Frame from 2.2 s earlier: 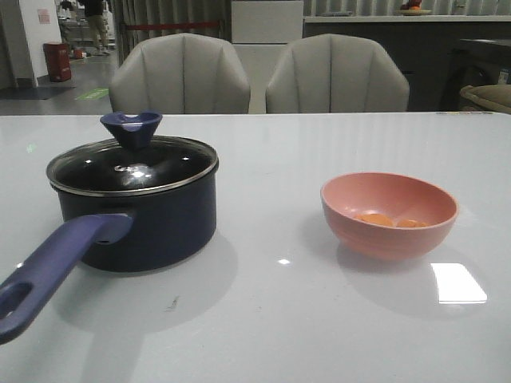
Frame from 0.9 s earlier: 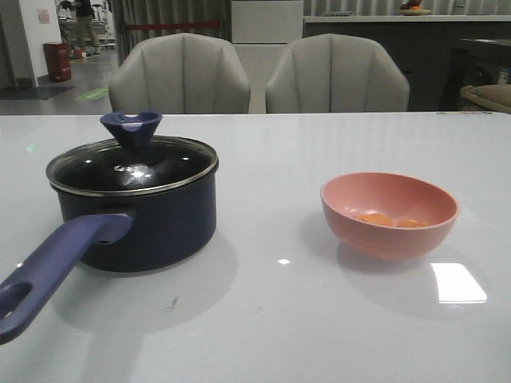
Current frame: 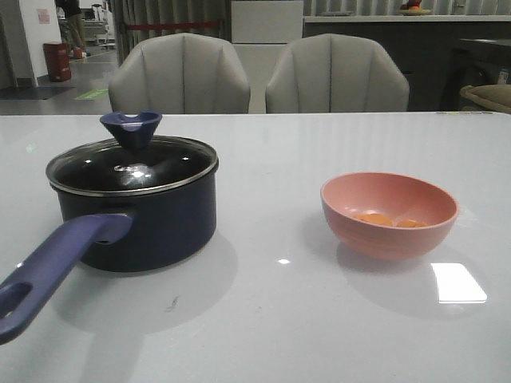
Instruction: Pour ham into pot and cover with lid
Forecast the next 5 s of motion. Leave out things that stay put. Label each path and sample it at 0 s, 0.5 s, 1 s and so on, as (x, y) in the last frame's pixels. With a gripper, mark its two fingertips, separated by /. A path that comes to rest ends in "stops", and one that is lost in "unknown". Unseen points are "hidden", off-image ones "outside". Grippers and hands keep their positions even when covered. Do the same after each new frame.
glass lid with blue knob: (132, 160) (132, 160) (132, 160) (132, 160) (132, 160) (132, 160) (132, 160) (133, 160) (132, 150) (109, 128) (15, 103)
robot's left gripper: outside outside outside outside outside/(27, 8) (129, 67)/(184, 56) (141, 108)/(196, 103) (148, 129)/(196, 126) (155, 125)/(193, 122) (141, 100)/(179, 100) (24, 69)/(66, 69)

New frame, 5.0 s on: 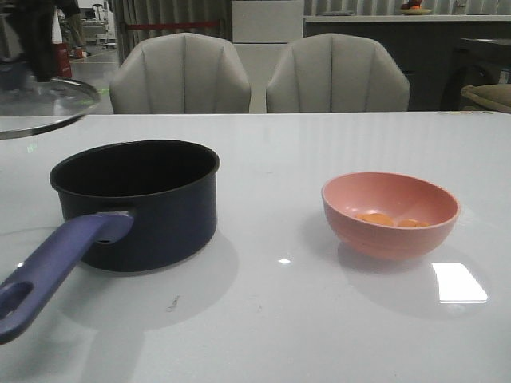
robot's left gripper: (28, 69)/(70, 70) outside outside outside outside outside outside outside outside outside outside

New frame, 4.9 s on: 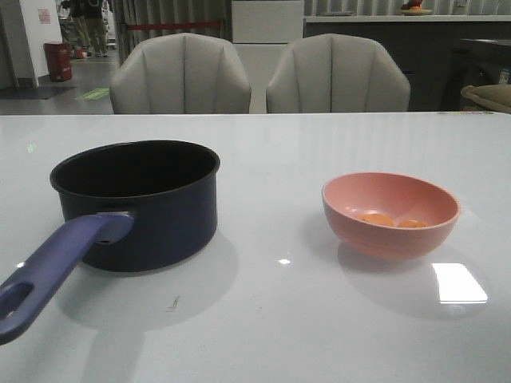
pink bowl: (390, 215) (390, 215) (388, 214) (377, 200) (327, 135) (202, 97) (156, 75) (133, 87) (124, 96) (111, 97) (112, 97)
orange ham slices: (390, 223) (390, 223) (388, 223) (377, 208) (328, 146) (203, 116) (158, 111) (148, 134) (145, 158) (135, 156) hidden
robot's right gripper: outside (474, 144)/outside (414, 198)/(455, 199) (420, 198)/(436, 198) (357, 100)/(371, 100) (243, 64)/(256, 62) (199, 43)/(212, 41) (153, 43)/(163, 30) (141, 44)/(147, 26) (150, 41)/(160, 27) (124, 48)/(127, 28)

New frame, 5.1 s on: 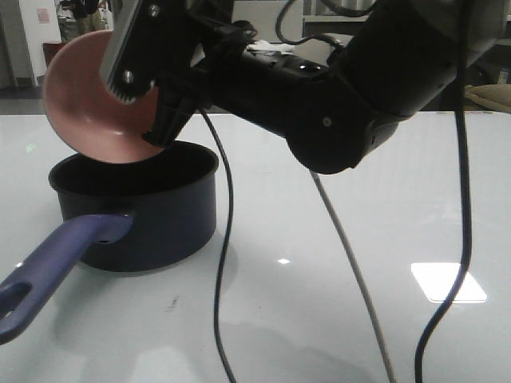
pink bowl: (113, 97) (181, 89) (250, 81) (311, 99) (363, 153) (415, 208) (427, 221) stops
robot's right gripper: (132, 45)/(138, 27) (166, 29)/(182, 28) (228, 22)/(242, 21) (388, 77)/(403, 76) (481, 144)/(499, 145) (472, 197)/(491, 200) (452, 174)/(497, 177) outside outside outside outside

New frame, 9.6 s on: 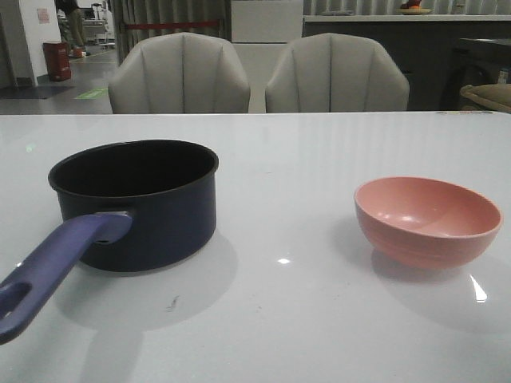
glass lid with blue knob: hidden (10, 121) (82, 137) (139, 150) (134, 149) (131, 145) (129, 156) (129, 163) stops
robot's left gripper: outside (21, 90)/(61, 90) (122, 98)/(157, 100) (164, 119)/(196, 121) (159, 115)/(191, 117) (157, 112)/(190, 114) (155, 122)/(188, 125) (157, 132)/(194, 135) (160, 96)/(198, 97) outside outside

